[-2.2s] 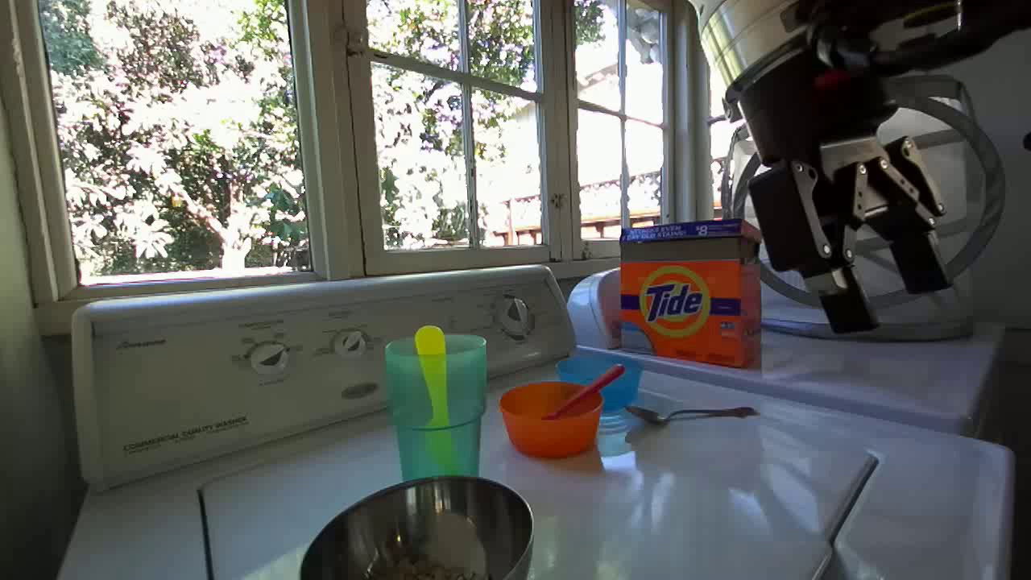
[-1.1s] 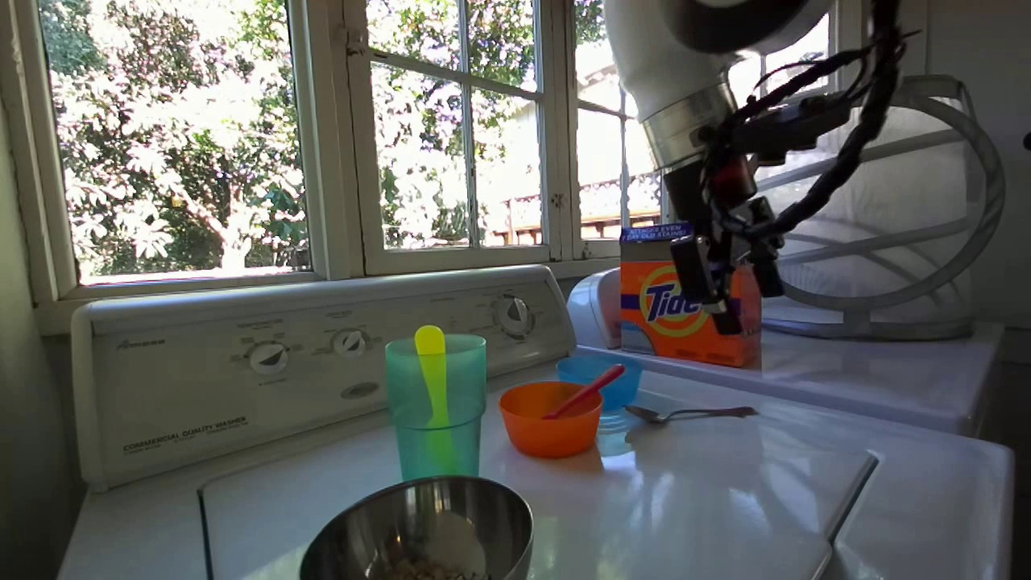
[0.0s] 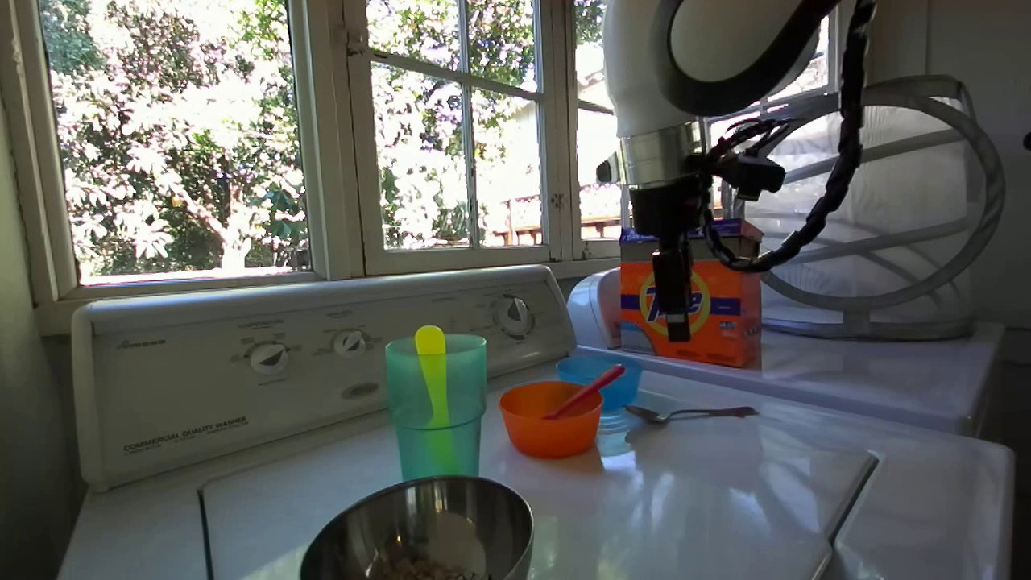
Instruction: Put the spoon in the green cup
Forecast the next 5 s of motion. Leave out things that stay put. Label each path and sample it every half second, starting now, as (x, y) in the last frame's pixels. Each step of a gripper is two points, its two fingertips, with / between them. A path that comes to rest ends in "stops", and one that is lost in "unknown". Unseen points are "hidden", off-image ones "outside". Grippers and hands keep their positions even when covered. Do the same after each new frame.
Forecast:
metal spoon: (685, 414) (685, 414) (685, 414) (689, 410) (696, 404) (713, 356) (677, 285) (658, 221) (656, 216) (588, 164) (509, 105)
gripper: (683, 307)/(681, 339) (693, 336)/(723, 365) (689, 395)/(738, 424) (695, 410)/(720, 425) (708, 410)/(714, 413) (733, 354)/(739, 358) (689, 289)/(693, 294) (679, 224)/(681, 230) (680, 224)/(682, 231) (609, 157)/(612, 165) (541, 114)/(545, 124)

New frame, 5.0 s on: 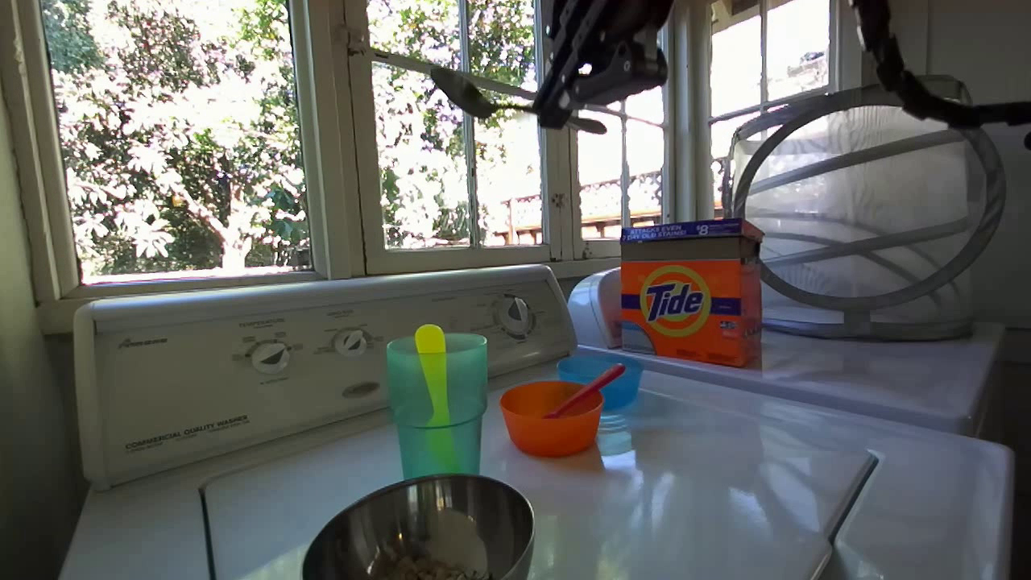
metal spoon: (509, 105) (520, 225) (512, 232) (479, 242) (463, 291) (461, 306) (451, 307) (441, 311) (443, 332) (451, 360) (448, 389)
gripper: (541, 114)/(545, 124) (553, 231)/(560, 239) (543, 222)/(549, 229) (497, 213)/(506, 219) (477, 261)/(486, 265) (472, 272)/(482, 274) (451, 244)/(462, 245) (435, 266)/(445, 267) (435, 288)/(445, 287) (441, 310)/(452, 308) (427, 314)/(457, 307)

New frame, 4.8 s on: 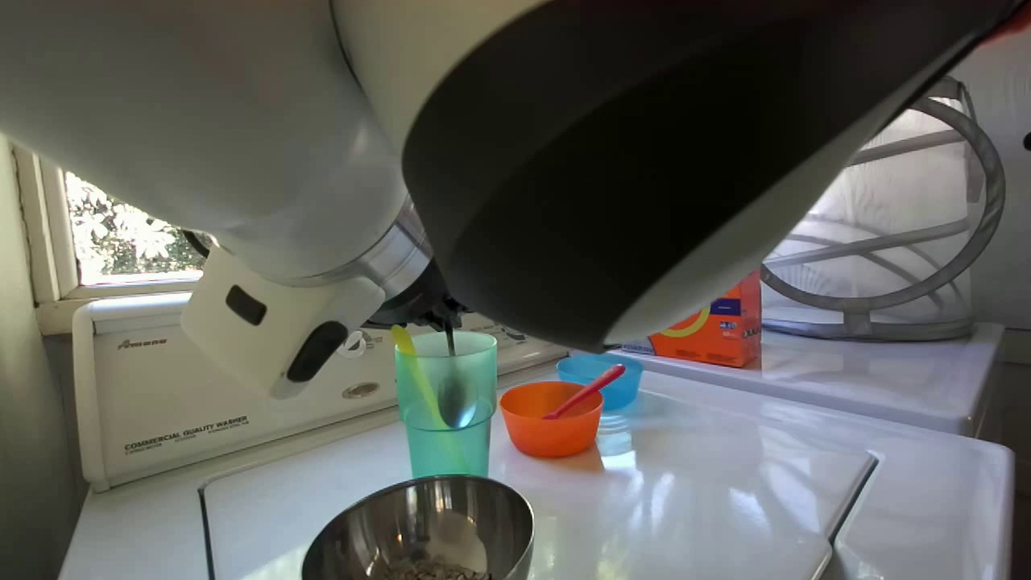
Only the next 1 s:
metal spoon: (451, 369) (443, 416) (443, 416)
gripper: (438, 317)/(449, 315) (411, 298)/(472, 286) (407, 259)/(494, 263)

